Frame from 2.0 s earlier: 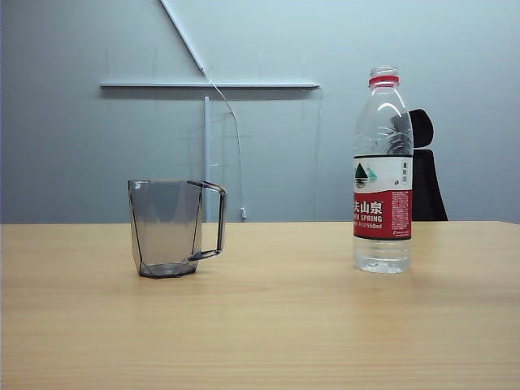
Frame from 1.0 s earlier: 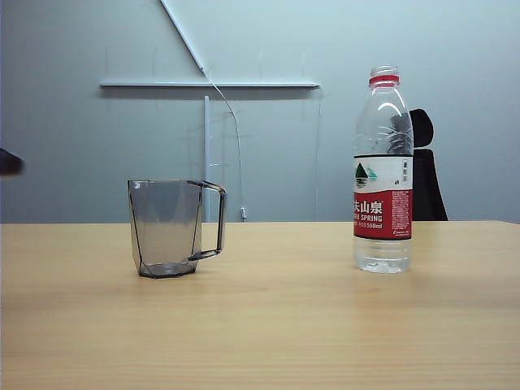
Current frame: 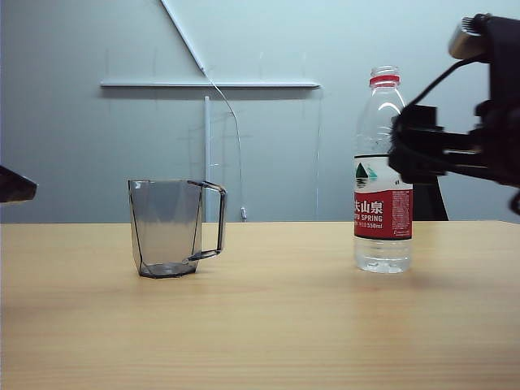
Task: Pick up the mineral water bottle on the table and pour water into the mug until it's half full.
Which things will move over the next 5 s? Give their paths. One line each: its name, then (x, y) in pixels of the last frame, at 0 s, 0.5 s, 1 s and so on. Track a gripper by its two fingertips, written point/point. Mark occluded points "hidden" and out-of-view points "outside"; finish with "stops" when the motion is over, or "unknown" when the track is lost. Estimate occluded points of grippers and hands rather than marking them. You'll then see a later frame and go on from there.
clear water bottle with red label: (383, 172) (386, 172) (384, 172) (379, 172) (350, 157) (292, 133) (255, 152) (260, 159) (269, 163) (272, 158) (274, 155)
robot's left gripper: (31, 191)/(31, 191) (30, 188)/(30, 188) (30, 188)/(30, 188) (30, 188)/(30, 188) outside outside outside outside outside stops
robot's right gripper: (392, 159)/(465, 163) (364, 170)/(431, 174) (346, 190)/(408, 193) (361, 195)/(392, 196) (353, 149)/(381, 144) (283, 158)/(301, 144) (262, 179)/(272, 158) (274, 184)/(276, 159) (287, 181)/(284, 154) (292, 174)/(287, 144) (294, 174)/(289, 144)

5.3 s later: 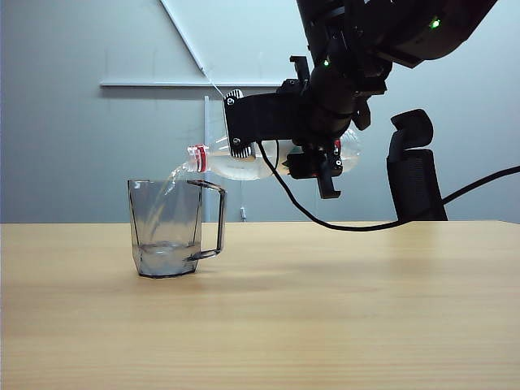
clear water bottle with red label: (275, 154) (275, 154) (275, 154) (274, 155) (271, 158) (270, 153) (292, 155) (331, 148) (342, 159) (342, 170) (340, 172)
robot's right gripper: (294, 171)/(289, 141) (296, 170)/(289, 140) (296, 169)/(289, 139) (294, 173)/(290, 144) (285, 181)/(291, 153) (266, 179)/(290, 163) (274, 182)/(303, 180) (318, 171)/(349, 174) (320, 186)/(352, 190) (319, 191)/(354, 196) (309, 192)/(363, 200)

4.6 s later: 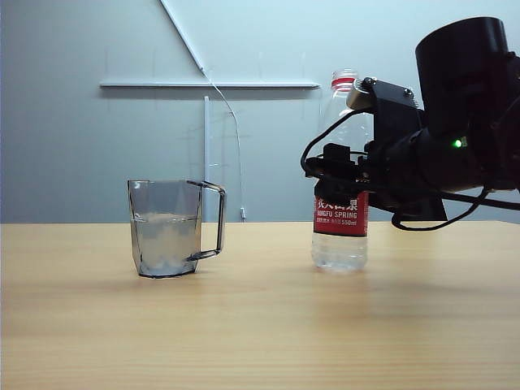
robot's right gripper: (320, 192)/(354, 197) (309, 194)/(366, 203) (337, 194)/(399, 206) (360, 131)/(412, 158) (409, 83)/(409, 83) (417, 94)/(417, 94) (417, 119)/(417, 119) (461, 122)/(461, 122) outside outside outside

